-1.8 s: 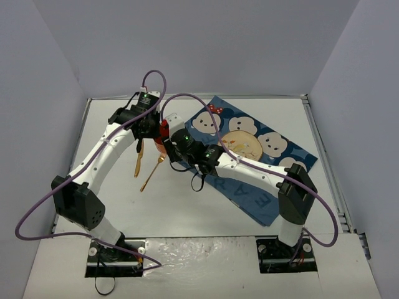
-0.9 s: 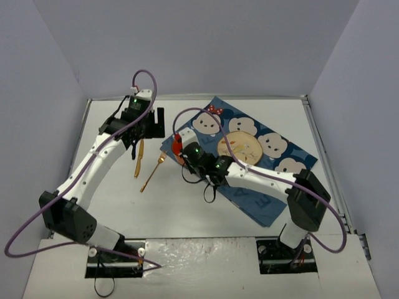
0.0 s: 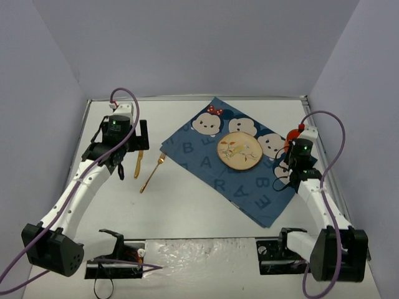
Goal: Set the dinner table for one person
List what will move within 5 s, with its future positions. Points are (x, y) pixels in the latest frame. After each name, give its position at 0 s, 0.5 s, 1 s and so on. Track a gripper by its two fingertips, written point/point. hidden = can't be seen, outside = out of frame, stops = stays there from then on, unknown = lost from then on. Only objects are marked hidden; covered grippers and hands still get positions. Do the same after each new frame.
orange mug: (294, 142) (296, 147) (296, 149) stops
gold fork: (153, 171) (153, 171) (153, 171) (153, 171) (153, 171) (153, 171) (153, 171) (153, 171) (166, 147) (187, 126) (202, 128)
robot's left gripper: (118, 140)/(144, 139) (118, 139)/(143, 138) (118, 139)/(143, 137) (119, 140)/(144, 139) (131, 150)/(154, 152) (147, 168)/(160, 170) (148, 169)/(157, 170) (154, 168)/(155, 168) (162, 141)/(164, 142) (190, 128)/(191, 129) (204, 126)/(205, 127)
robot's right gripper: (293, 152)/(296, 153) (293, 157)/(296, 158) (294, 159)/(297, 159) (290, 159)/(302, 163) (294, 135)/(316, 145) (263, 139)/(283, 141) (255, 146)/(275, 145) (254, 146)/(275, 145) (251, 150)/(272, 148) (252, 153)/(274, 151) (252, 156)/(273, 155)

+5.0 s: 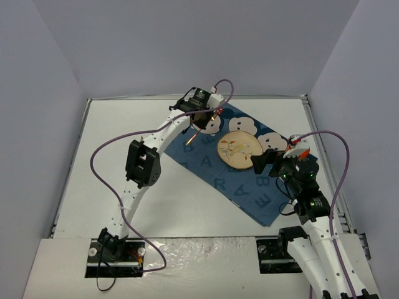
gold knife: (139, 158) (139, 158) (139, 158) (139, 158) (139, 158) (139, 158) (139, 158) (141, 159) (146, 163) (155, 161) (198, 162)
robot's left gripper: (204, 126)/(205, 127) (203, 133)/(204, 134) (202, 132)/(206, 135) (181, 126)/(194, 131) (127, 151)/(143, 150) (129, 160)/(140, 159) (134, 160)/(141, 159) (138, 159)/(141, 159) (142, 166)/(144, 166) (151, 164)/(153, 163) (195, 159)/(197, 160)
robot's right gripper: (252, 156)/(273, 155) (252, 158)/(273, 157) (252, 158)/(273, 157) (252, 160)/(273, 158) (250, 162)/(271, 158) (249, 164)/(269, 159) (249, 165)/(270, 160) (250, 166)/(270, 161) (247, 166)/(267, 162) (246, 165)/(265, 161) (248, 161)/(268, 158)

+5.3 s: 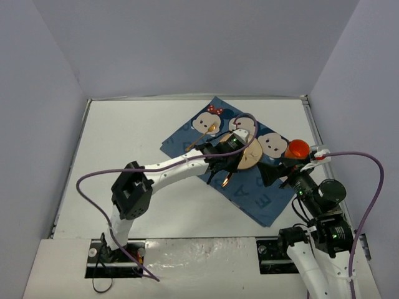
gold knife: (236, 166) (258, 174) (264, 178) stops
robot's left gripper: (232, 166)/(234, 167) (257, 177)/(260, 178) (262, 181)/(264, 183) (262, 182)/(264, 183) (264, 180)/(266, 181) (264, 180)/(266, 181) (263, 181)/(265, 181) (262, 181)/(265, 182) (259, 181)/(268, 185) (239, 167)/(257, 174) (147, 152)/(173, 154)
robot's right gripper: (258, 161)/(279, 156) (267, 169)/(290, 162) (271, 175)/(295, 166) (271, 178)/(295, 170) (271, 180)/(295, 172) (271, 180)/(295, 172) (271, 180)/(295, 171) (271, 180)/(295, 172) (273, 181)/(298, 172) (284, 178)/(313, 169) (291, 173)/(321, 167)

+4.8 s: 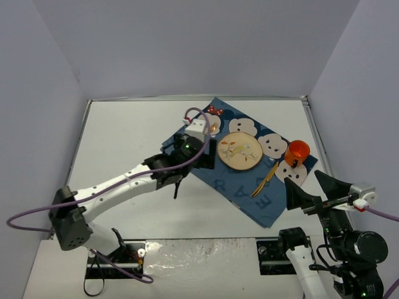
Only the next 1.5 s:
robot's left gripper: (192, 150)/(215, 155) (103, 159)/(132, 156) (74, 180)/(104, 171) (72, 181)/(101, 170)
robot's right gripper: (287, 175)/(316, 168) (297, 168)/(329, 166) (297, 168)/(329, 169) (297, 168)/(329, 170)

